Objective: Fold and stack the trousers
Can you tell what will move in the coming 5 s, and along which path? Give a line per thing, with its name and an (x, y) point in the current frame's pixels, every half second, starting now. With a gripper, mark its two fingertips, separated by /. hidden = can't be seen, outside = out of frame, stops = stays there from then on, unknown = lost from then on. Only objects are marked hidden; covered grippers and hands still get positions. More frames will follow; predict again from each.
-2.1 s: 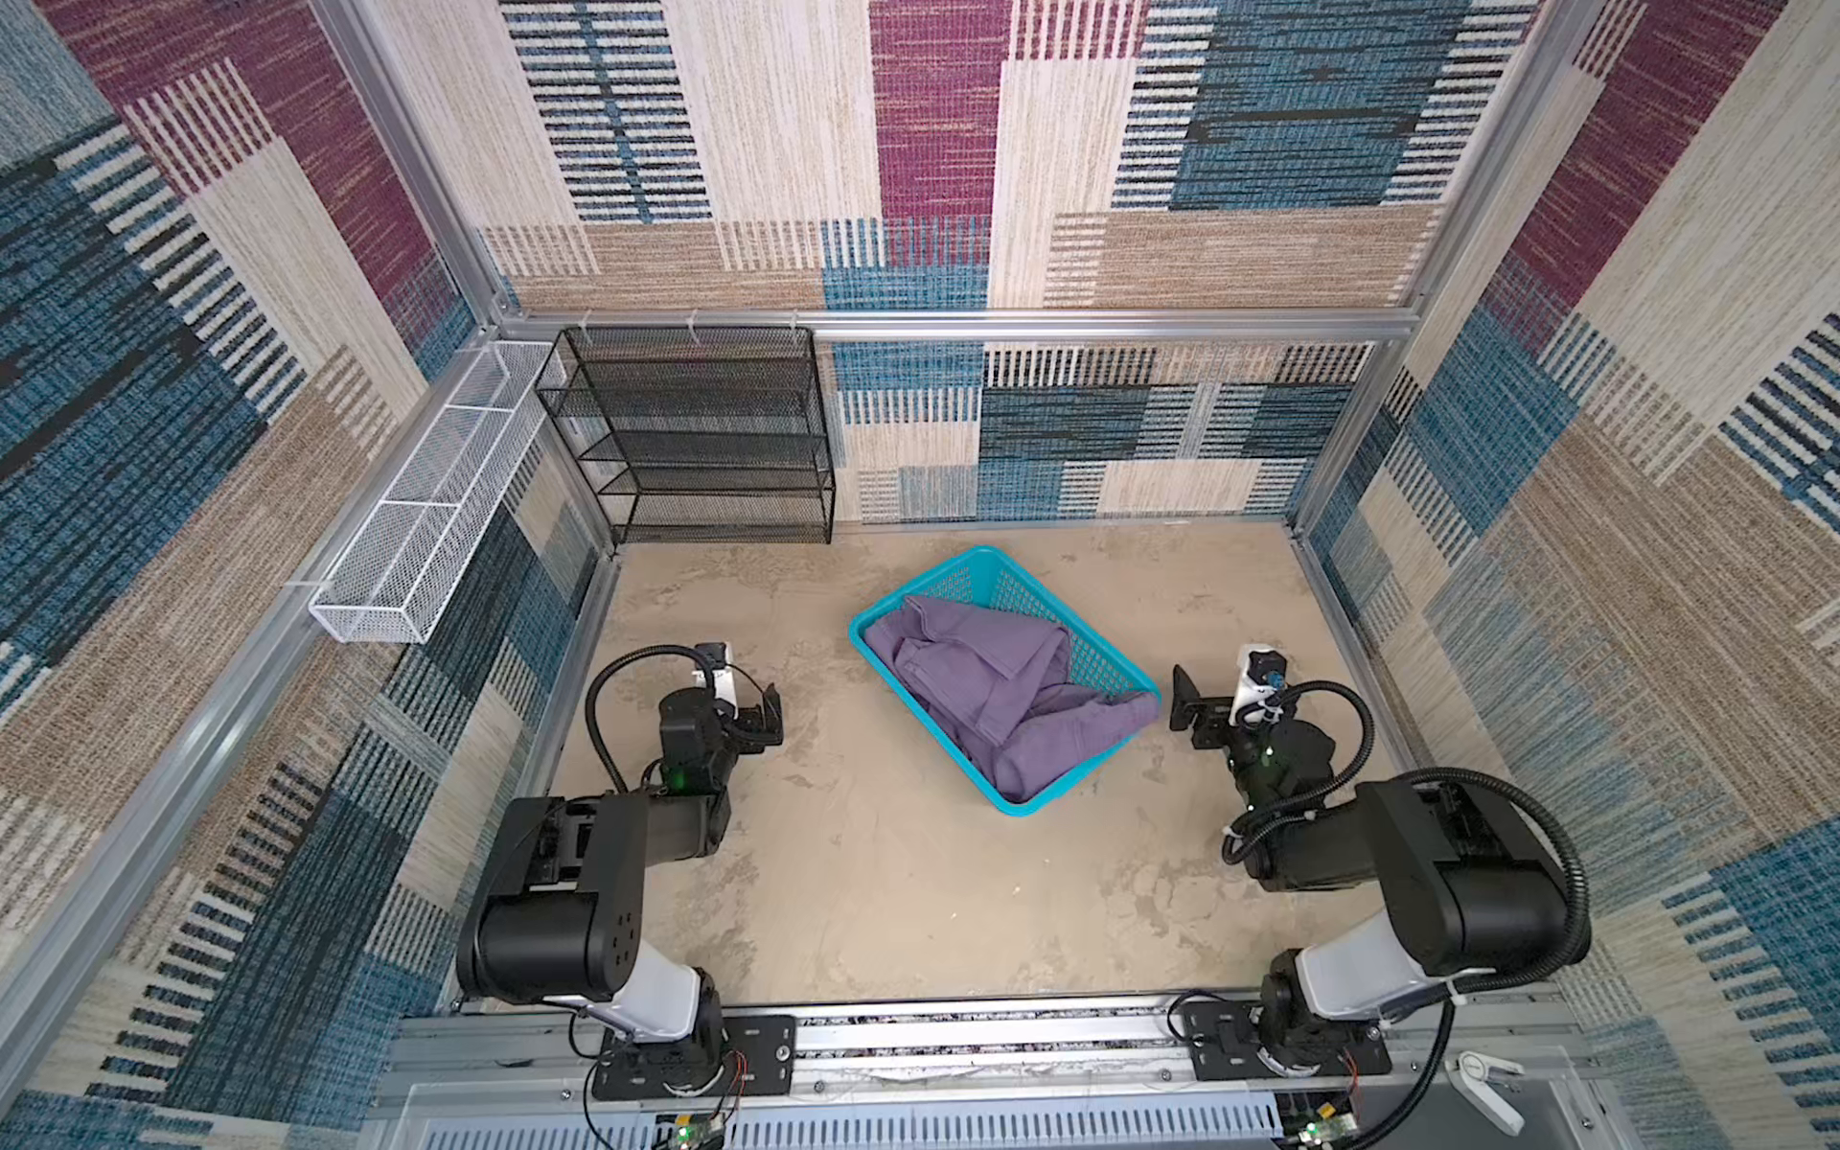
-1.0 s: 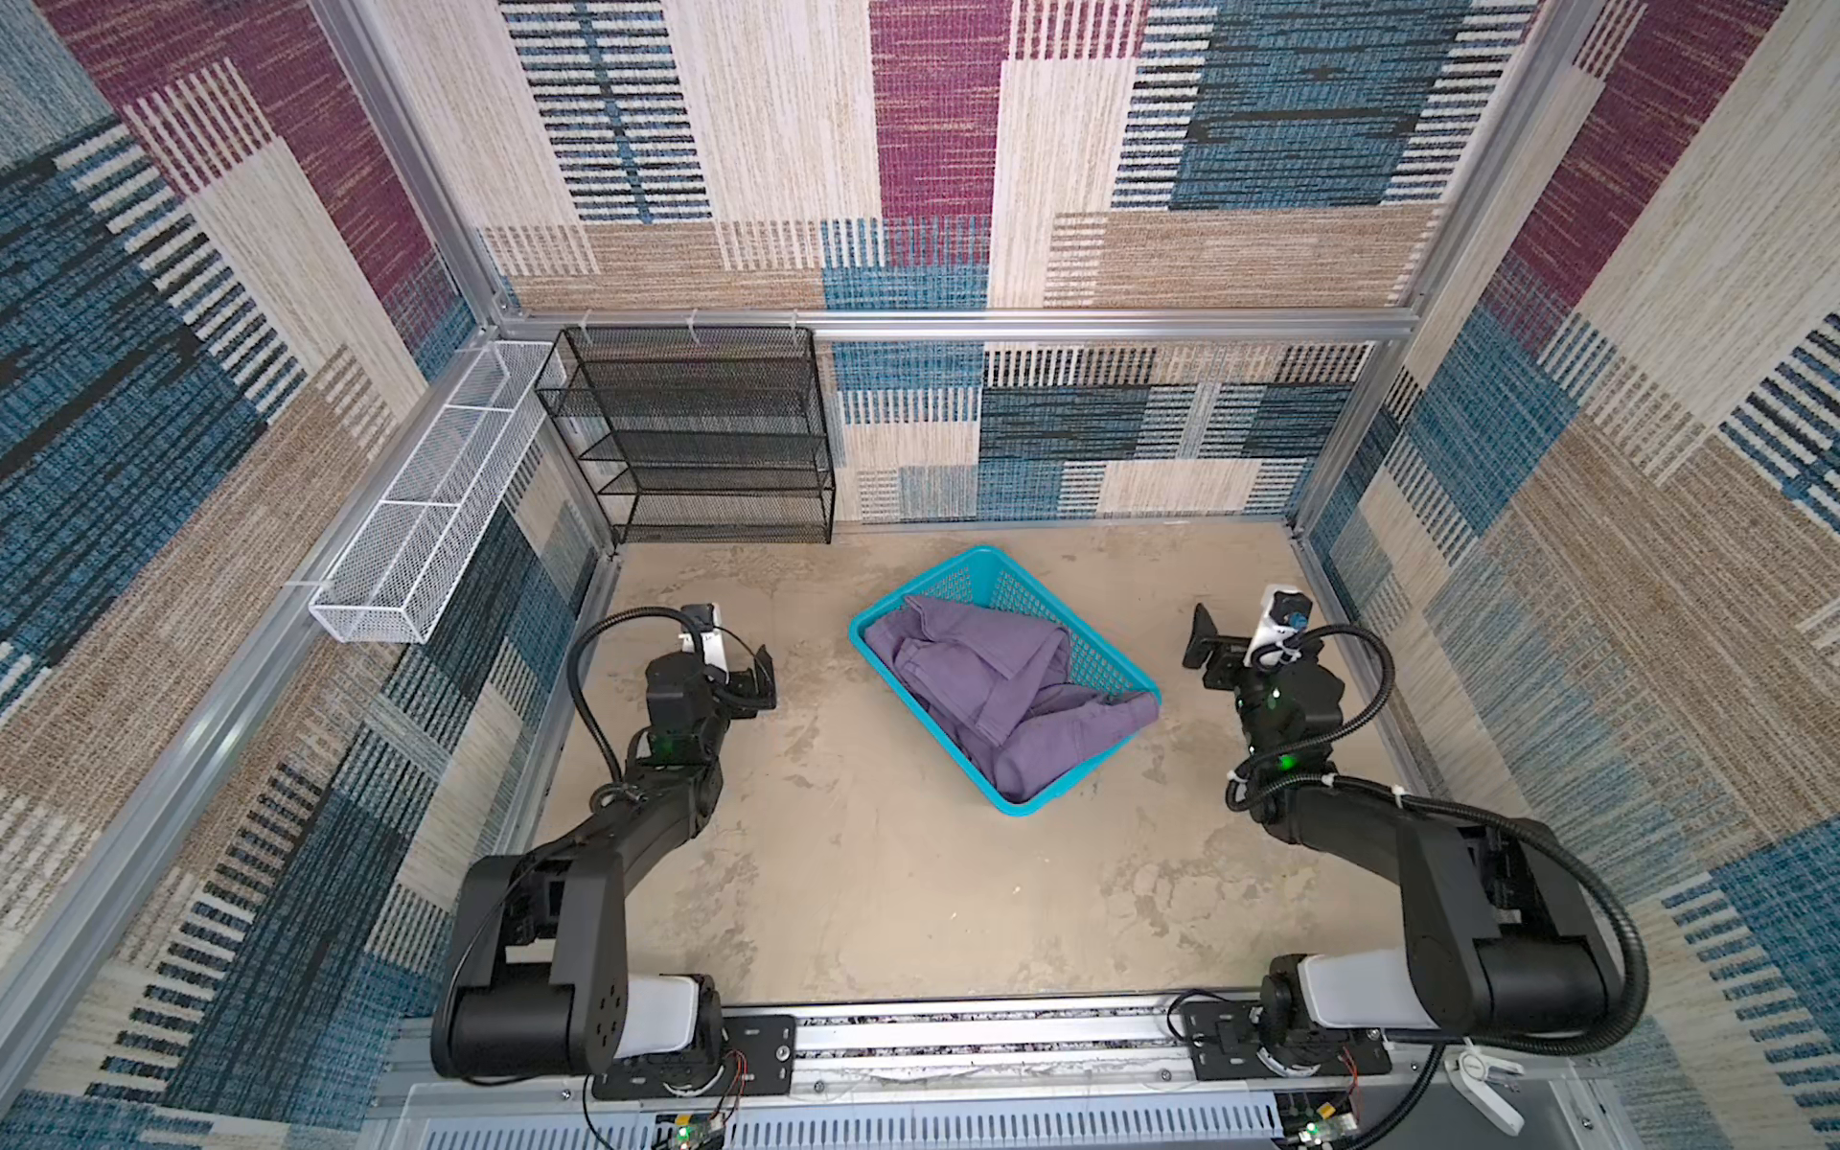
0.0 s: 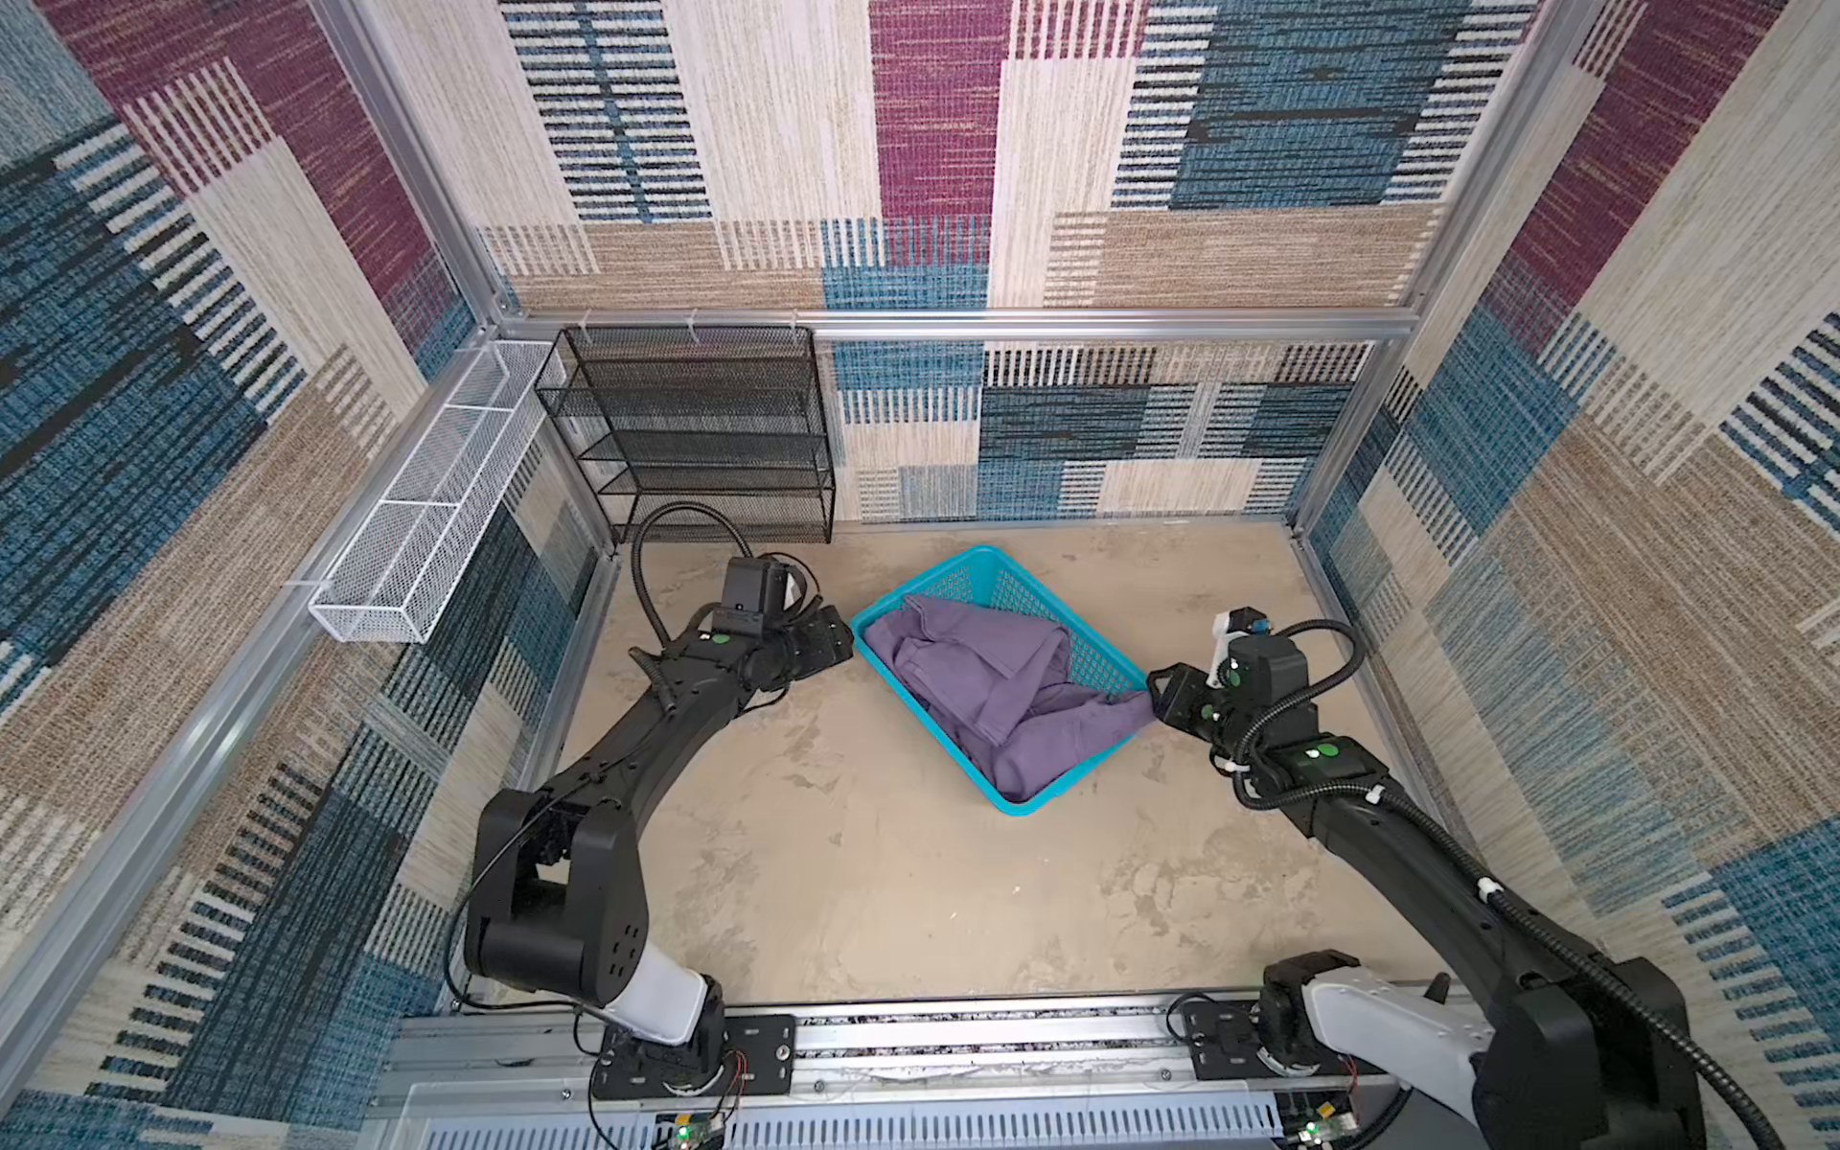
teal plastic basket: (1003, 676) (1015, 666) (1030, 654) (1059, 646) (1112, 645) (1143, 644) (1152, 639) (1181, 632) (1195, 631) (1193, 632) (1210, 634)
purple trousers: (1003, 690) (1018, 677) (1036, 662) (1066, 651) (1115, 647) (1141, 644) (1147, 641) (1172, 635) (1182, 635) (1179, 638) (1180, 615)
robot's left gripper: (806, 655)/(851, 635) (833, 646)/(875, 631) (814, 632)/(862, 619) (864, 633)/(894, 625) (992, 675)/(1022, 667) (997, 676)/(1034, 667) (1025, 693)/(1036, 691) (1079, 671)/(1089, 669) (1065, 687)/(1080, 685) (1074, 686)/(1087, 683) (1084, 677)/(1097, 675)
robot's right gripper: (1147, 679)/(1174, 691) (1129, 688)/(1154, 708) (1152, 609)/(1175, 620) (1181, 559)/(1220, 575) (1203, 612)/(1250, 633) (1193, 640)/(1254, 666) (1187, 652)/(1231, 671) (1172, 591)/(1217, 611) (1249, 589)/(1308, 612) (1219, 621)/(1227, 624) (1242, 501)/(1246, 503)

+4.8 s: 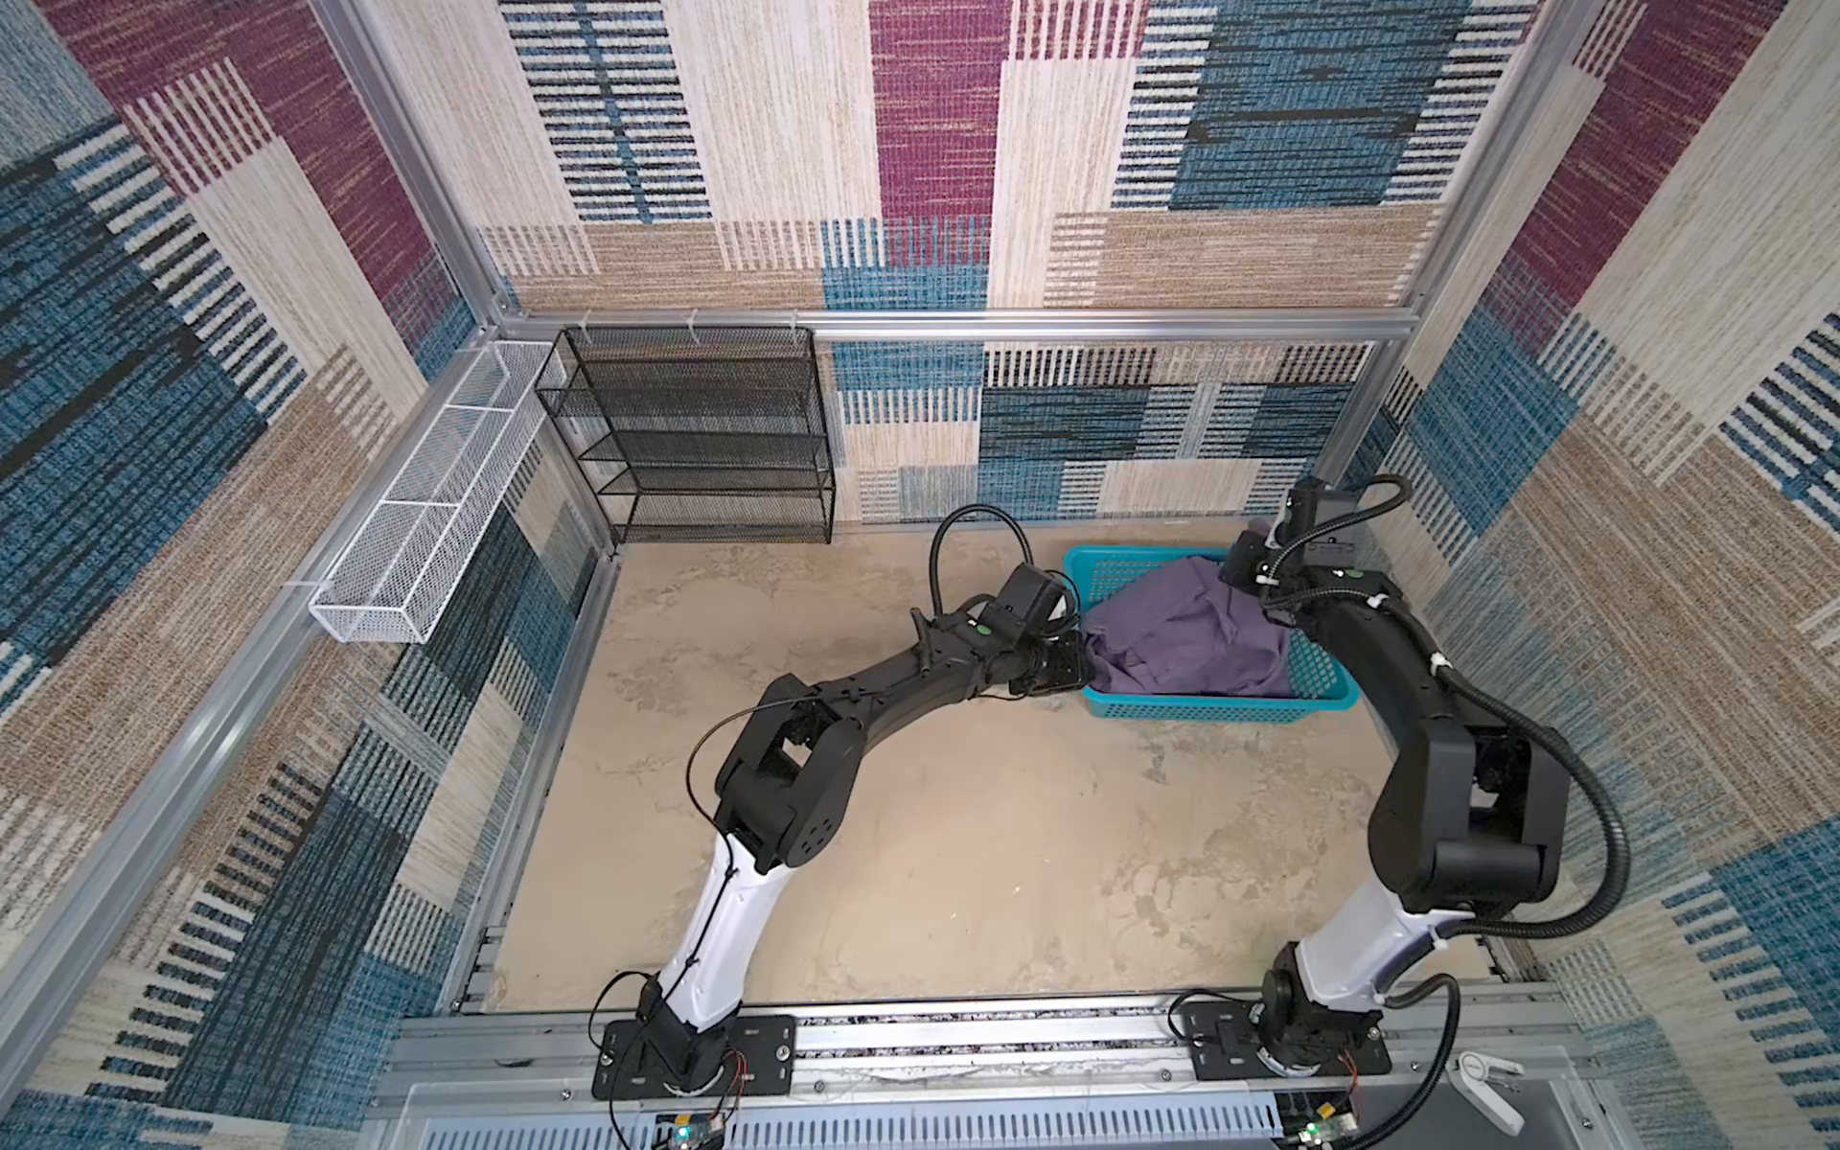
purple trousers: (1185, 630) (1173, 592) (1179, 489) (1125, 466) (1057, 504) (996, 650) (986, 667) (976, 683) stops
robot's left gripper: (1083, 679)/(1096, 677) (1085, 674)/(1098, 673) (1074, 670)/(1111, 665) (1012, 586)/(1070, 580) (807, 572)/(885, 552) (691, 635)/(774, 598) (738, 613)/(816, 579) (796, 631)/(857, 589) (797, 609)/(830, 574) (807, 606)/(842, 564) (816, 583)/(819, 580)
robot's right gripper: (1239, 558)/(1242, 559) (1216, 417)/(1220, 418) (1230, 244)/(1234, 244) (1155, 223)/(1156, 220) (1019, 288)/(1019, 285) (854, 555)/(856, 553) (842, 603)/(844, 601) (843, 612)/(845, 609) (839, 626)/(840, 623) (817, 641)/(819, 638) (816, 648)/(818, 644)

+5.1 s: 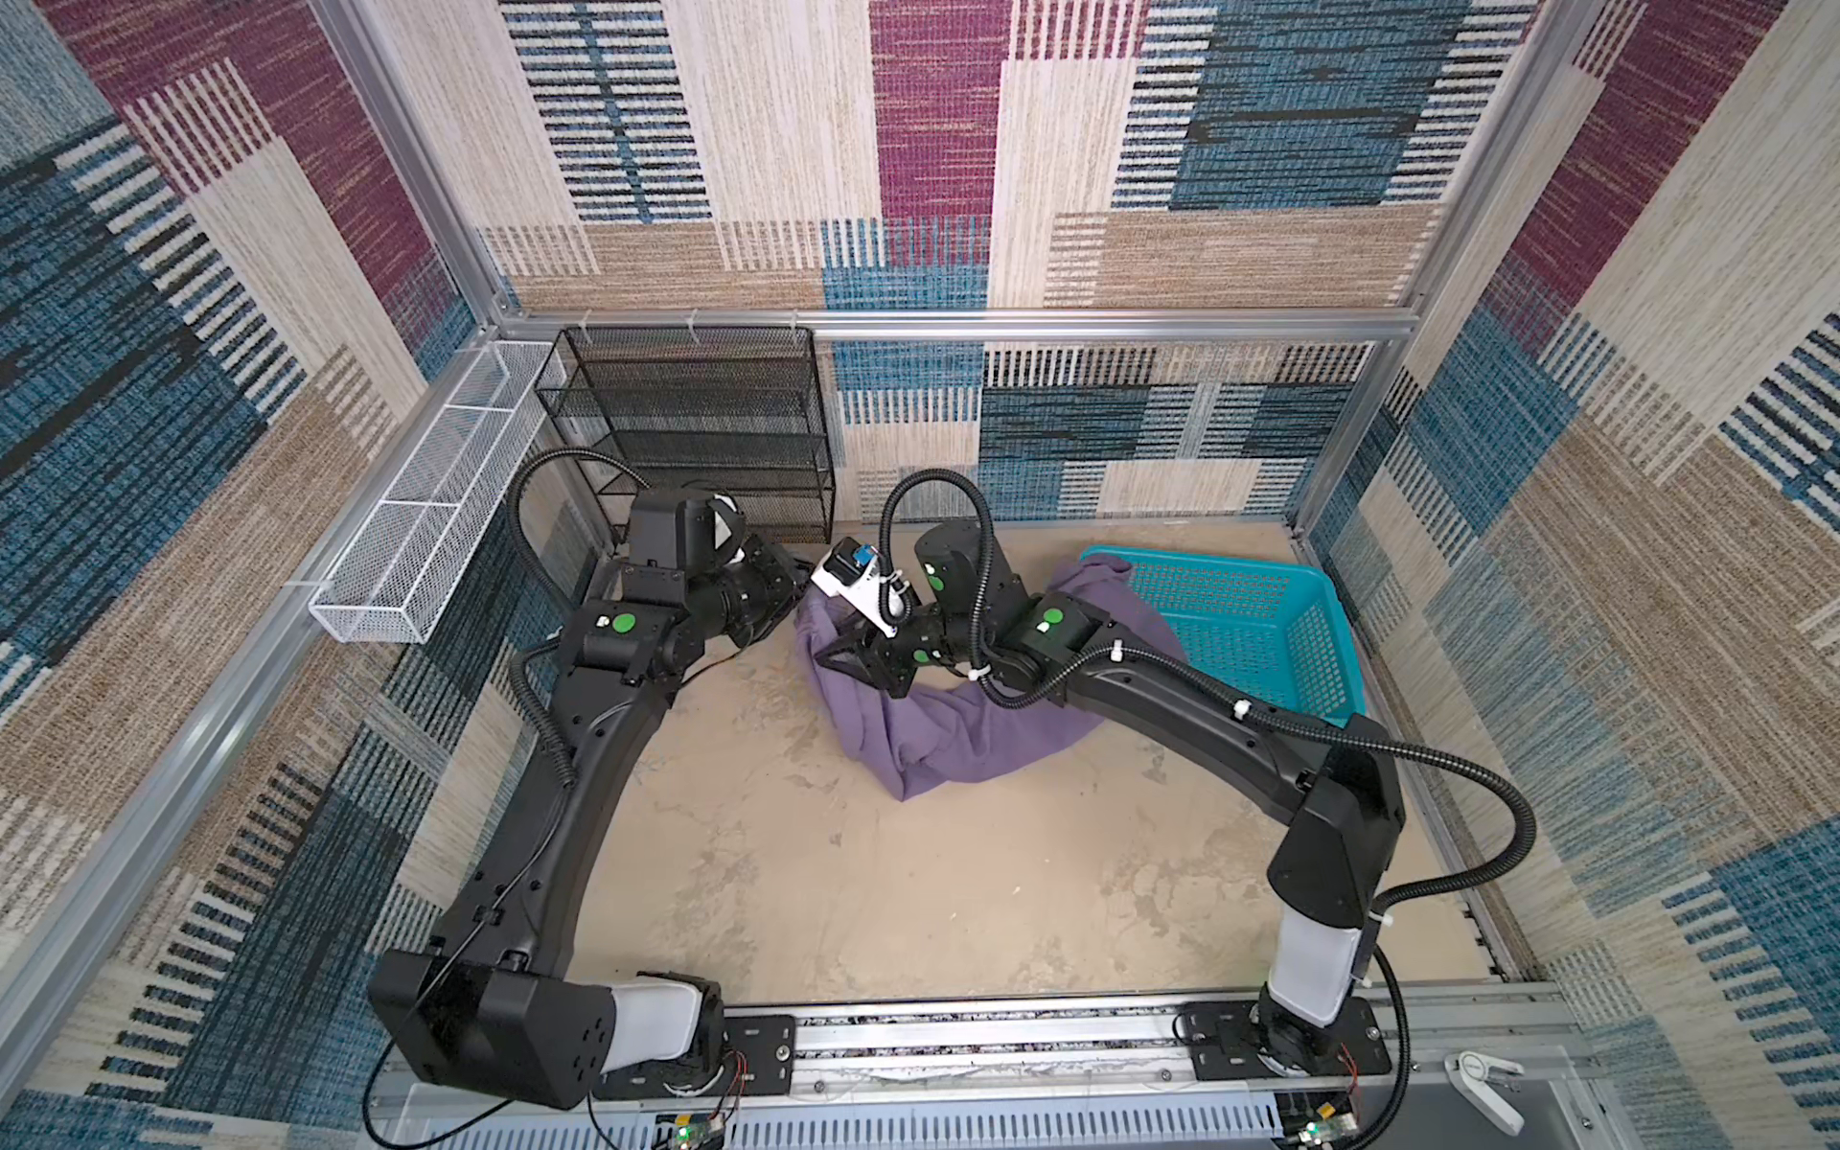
teal plastic basket: (1216, 638) (1216, 638) (1216, 638) (1216, 638) (1216, 638) (1216, 638) (1216, 638) (1216, 636) (1214, 624) (1213, 601) (1213, 578)
purple trousers: (969, 690) (911, 581) (835, 558) (776, 567) (765, 574) (708, 638) (772, 674) (835, 726) (844, 731) stops
robot's left gripper: (812, 572)/(815, 569) (758, 377)/(761, 374) (618, 359)/(622, 355) (603, 364)/(606, 360) (600, 409)/(604, 406) (581, 443)/(586, 440) (637, 481)/(642, 478) (695, 540)/(699, 537) (701, 539)/(705, 536) (706, 555)/(710, 553) (714, 553)/(718, 550)
robot's right gripper: (817, 661)/(828, 639) (933, 668)/(984, 640) (1026, 701)/(1076, 707) (972, 634)/(996, 643) (963, 553)/(966, 553) (820, 560)/(824, 558) (923, 669)/(928, 667) (1043, 700)/(1100, 706) (1144, 722)/(1188, 751) (1207, 661)/(1248, 690) (1260, 624)/(1299, 652)

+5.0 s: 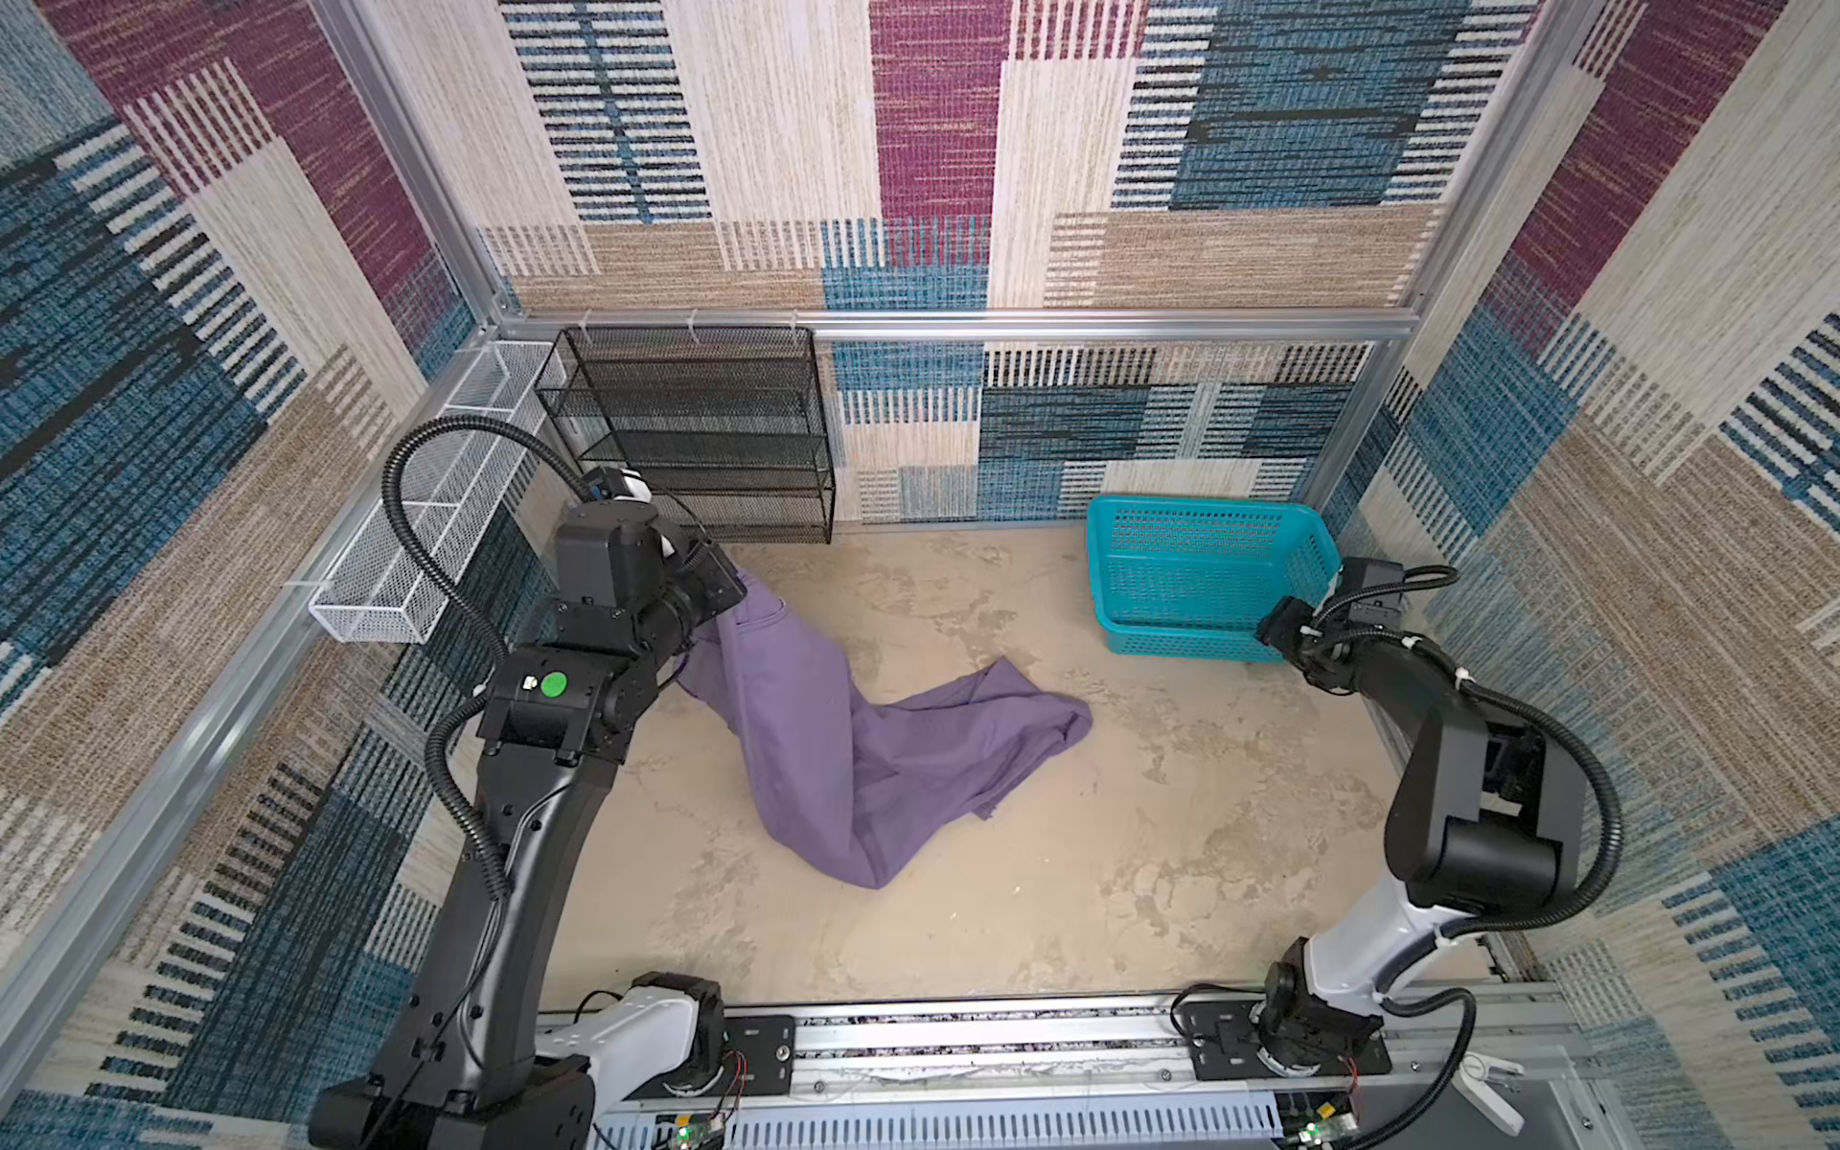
purple trousers: (854, 739) (854, 739) (884, 713) (913, 688) (875, 653) (840, 591) (928, 571) (1016, 551) (1054, 544) (888, 589) (808, 617)
robot's left gripper: (714, 553)/(718, 550) (719, 549)/(723, 547) (727, 526)/(731, 523) (841, 452)/(845, 451) (778, 405)/(782, 403) (717, 372)/(722, 369) (714, 382)/(720, 380) (794, 388)/(799, 387) (772, 371)/(777, 370) (674, 380)/(680, 378) (647, 377)/(653, 375)
robot's right gripper: (1260, 624)/(1299, 652) (1260, 584)/(1278, 600) (1236, 564)/(1265, 589) (1081, 619)/(1127, 611) (866, 765)/(909, 719) (894, 736)/(932, 718) (1105, 595)/(1109, 595) (1332, 323)/(1339, 324) (1270, 355)/(1277, 355) (1080, 600)/(1084, 599) (1012, 732)/(1057, 716)

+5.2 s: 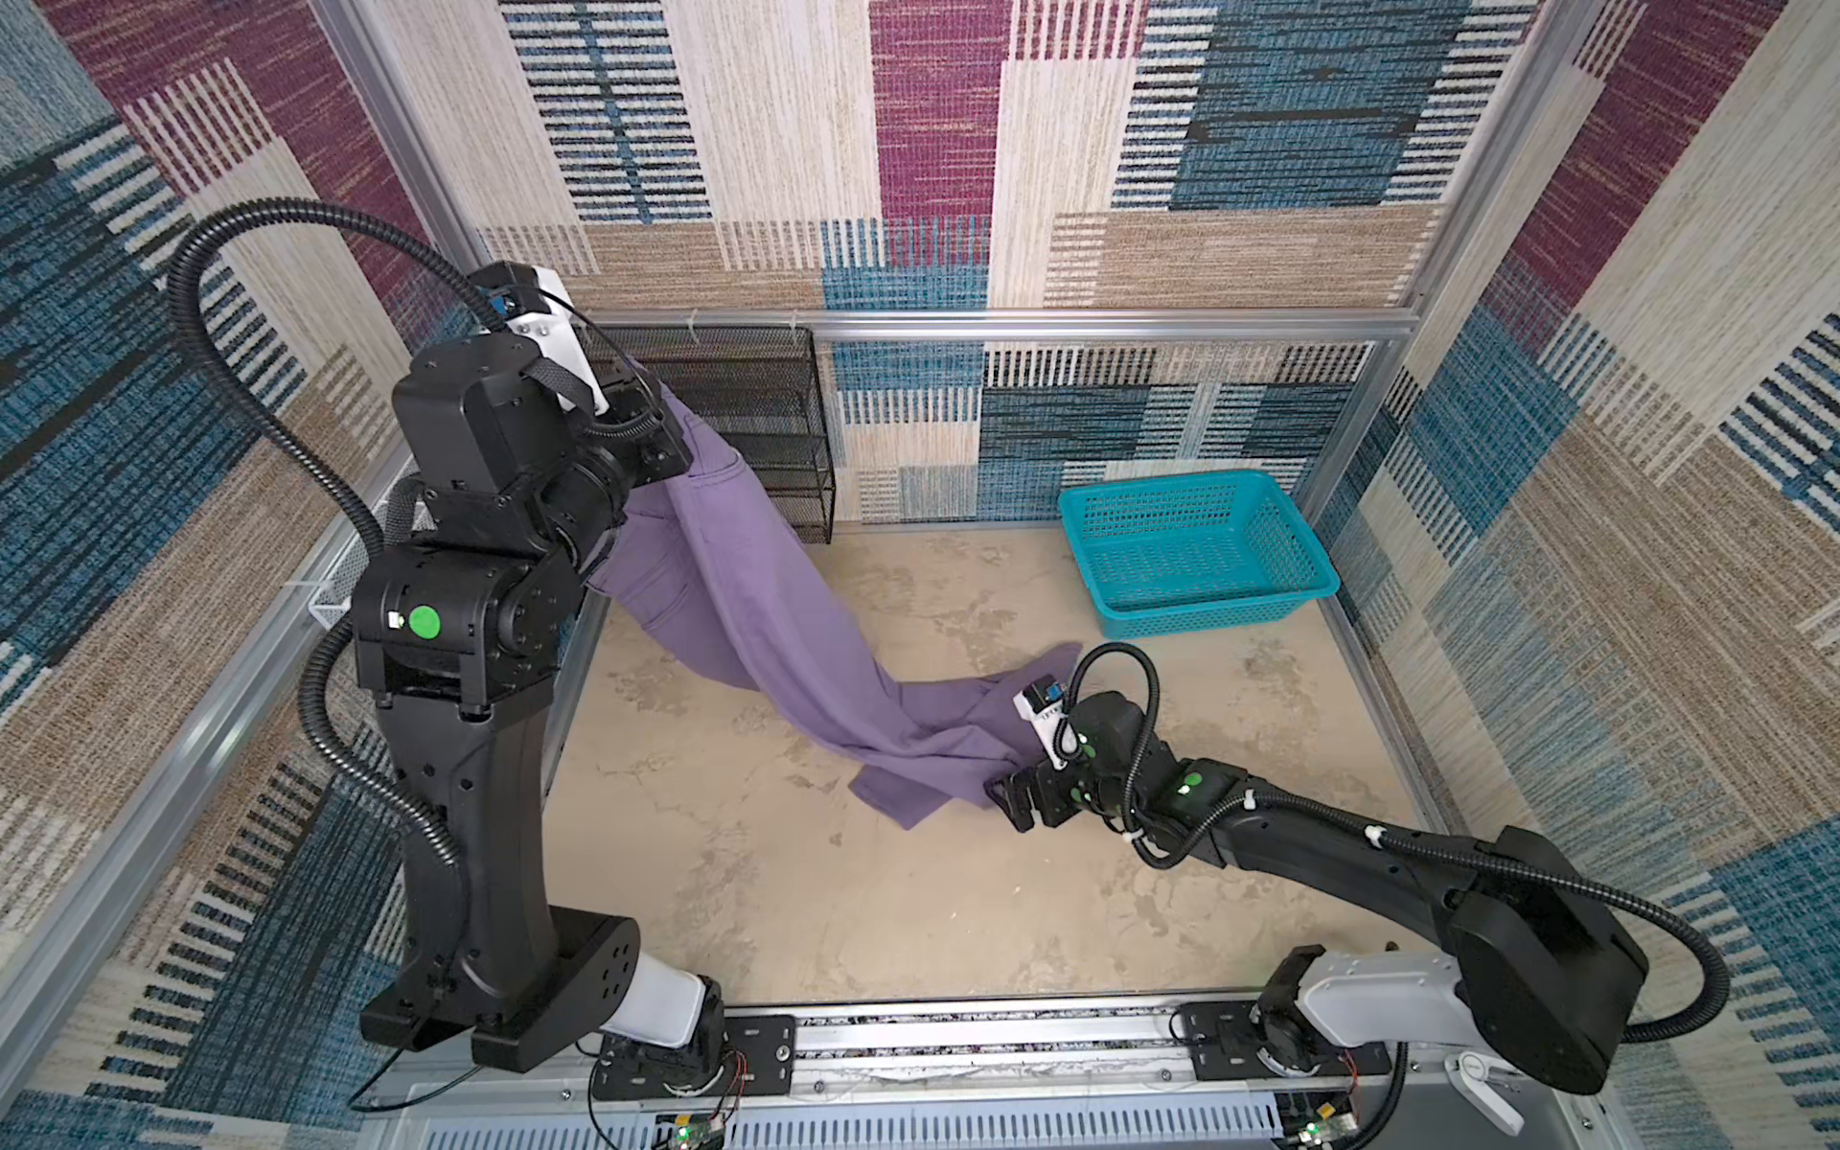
purple trousers: (799, 624) (801, 628) (797, 611) (848, 610) (863, 627) (880, 664) (888, 735) (892, 780) (888, 811) stops
robot's left gripper: (646, 382)/(652, 380) (643, 389)/(649, 388) (646, 405)/(651, 404) (680, 405)/(685, 404) (720, 408)/(725, 406) (704, 479)/(709, 478) (652, 672)/(656, 670) (618, 805)/(622, 801) (584, 858)/(641, 784) (699, 773)/(714, 757) (727, 807)/(747, 787)
robot's right gripper: (989, 787)/(1045, 755) (960, 777)/(1015, 740) (981, 733)/(983, 732) (1190, 537)/(1199, 539) (1268, 542)/(1278, 544) (1183, 725)/(1191, 727) (1188, 783)/(1196, 787) (1159, 799)/(1205, 825) (1163, 682)/(1217, 708) (1096, 667)/(1115, 669) (1048, 656)/(1073, 654)

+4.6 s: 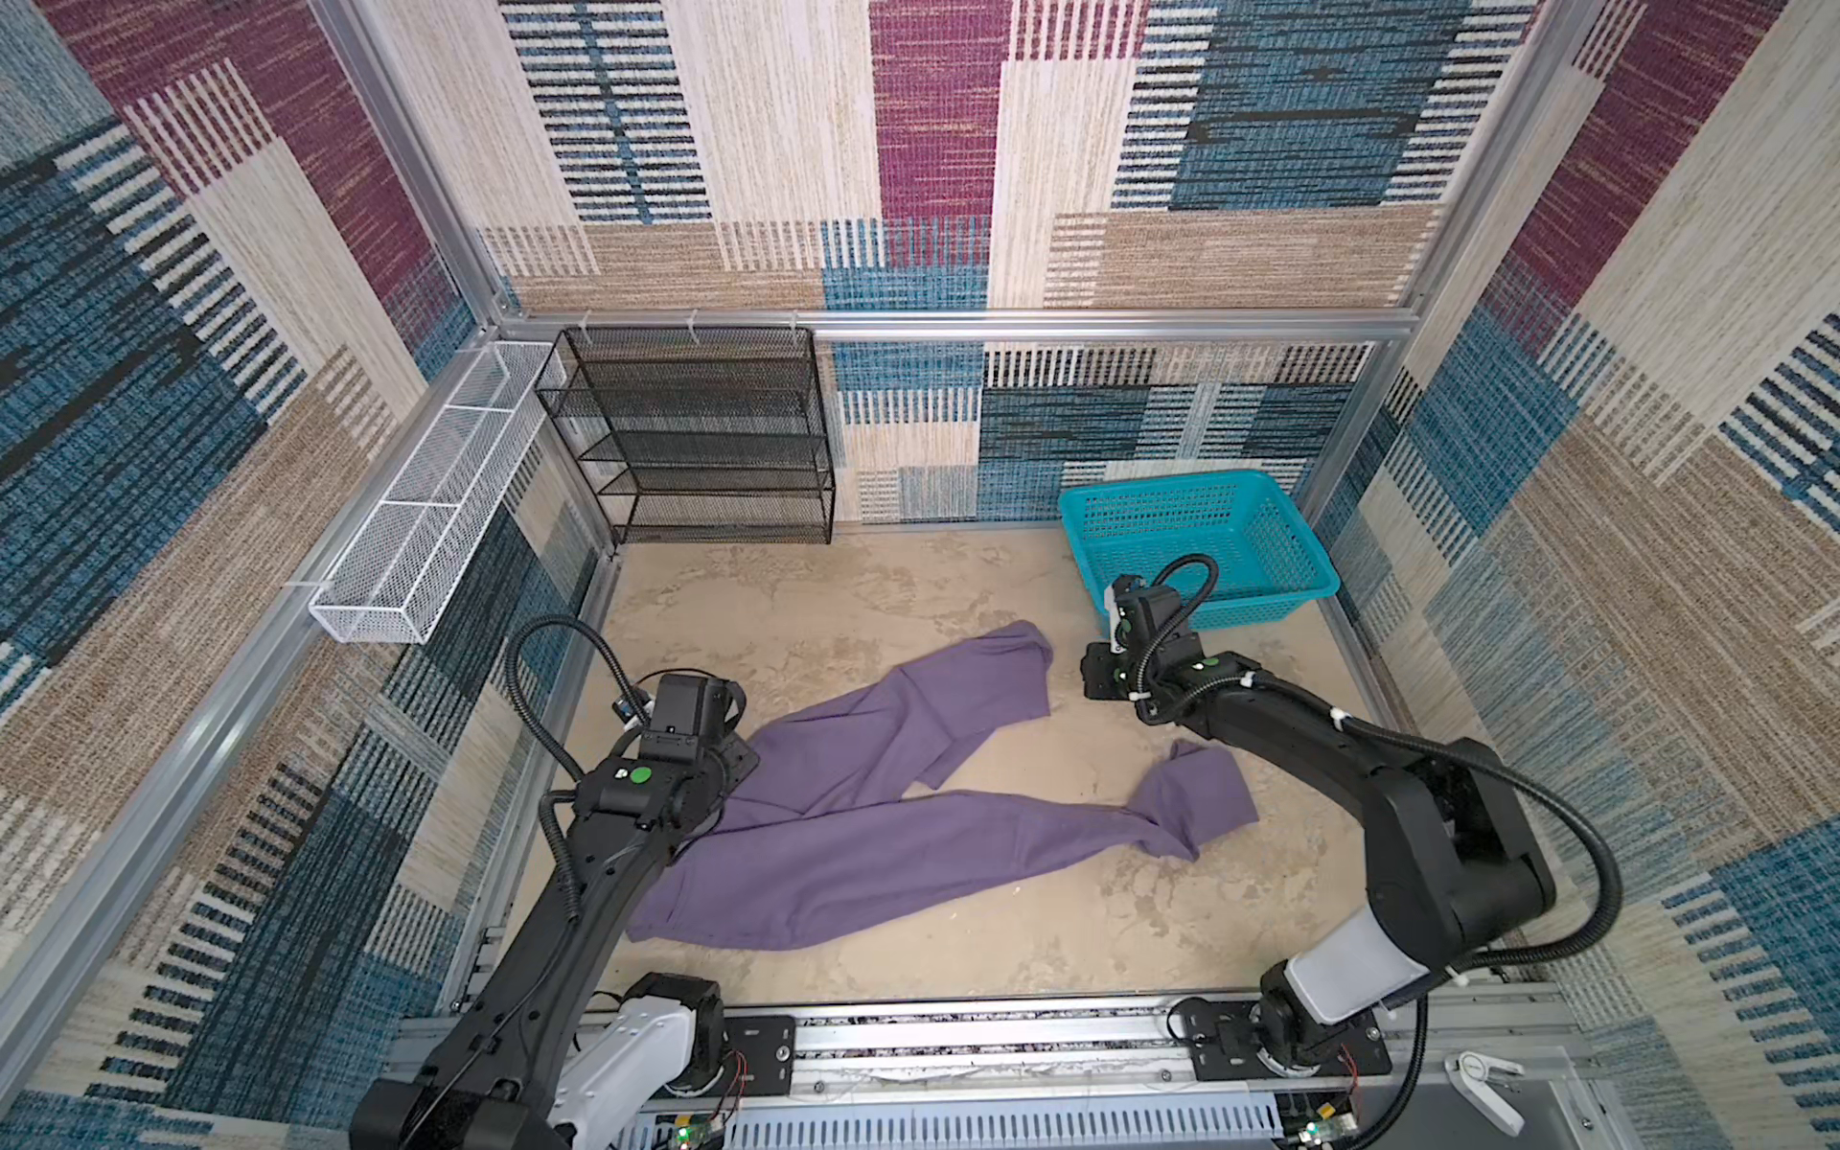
purple trousers: (886, 814) (886, 814) (900, 803) (914, 792) (920, 799) (917, 811) (911, 810) (911, 805) (909, 781) stops
robot's left gripper: (707, 779)/(734, 750) (729, 806)/(749, 786) (731, 798)/(749, 779) (738, 804)/(755, 788) (741, 810)/(758, 793) (705, 775)/(727, 753) (715, 754)/(716, 753) (704, 806)/(705, 805) (711, 713)/(712, 713) (699, 696)/(714, 682) (691, 783)/(693, 781)
robot's right gripper: (1081, 665)/(1104, 666) (1043, 656)/(1068, 654) (1044, 638)/(1046, 638) (1140, 570)/(1144, 570) (1124, 656)/(1147, 654) (1063, 634)/(1101, 629) (1069, 666)/(1104, 662) (1063, 666)/(1098, 661) (1066, 673)/(1103, 668) (1062, 666)/(1099, 662) (902, 643)/(903, 642)

